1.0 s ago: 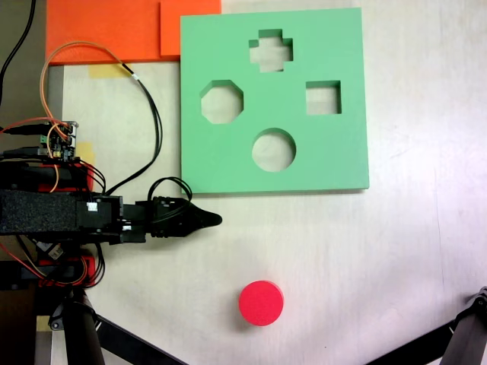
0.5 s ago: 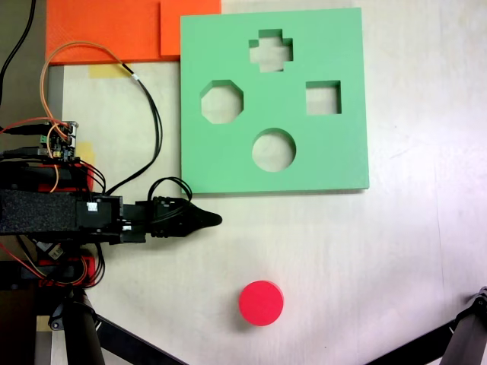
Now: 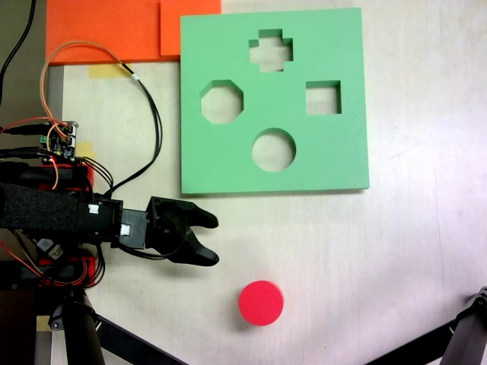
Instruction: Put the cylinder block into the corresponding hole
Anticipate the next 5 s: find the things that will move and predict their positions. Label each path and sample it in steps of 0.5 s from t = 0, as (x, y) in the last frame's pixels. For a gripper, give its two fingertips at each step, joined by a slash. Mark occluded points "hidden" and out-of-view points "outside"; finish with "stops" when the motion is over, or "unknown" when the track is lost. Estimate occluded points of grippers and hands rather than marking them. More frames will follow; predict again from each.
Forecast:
red cylinder block: (261, 303) (261, 303) (261, 303) (261, 303) (262, 303) (264, 297) (265, 262) (280, 156) (279, 136) (278, 138) (273, 143)
gripper: (225, 251)/(218, 226) (210, 285)/(221, 243) (204, 313)/(223, 256) (244, 334)/(266, 277) (262, 341)/(282, 287) (269, 328)/(283, 288) (274, 298)/(284, 256) (300, 168)/(285, 129) (307, 154)/(288, 120) (308, 150)/(287, 120) (292, 178)/(258, 128)

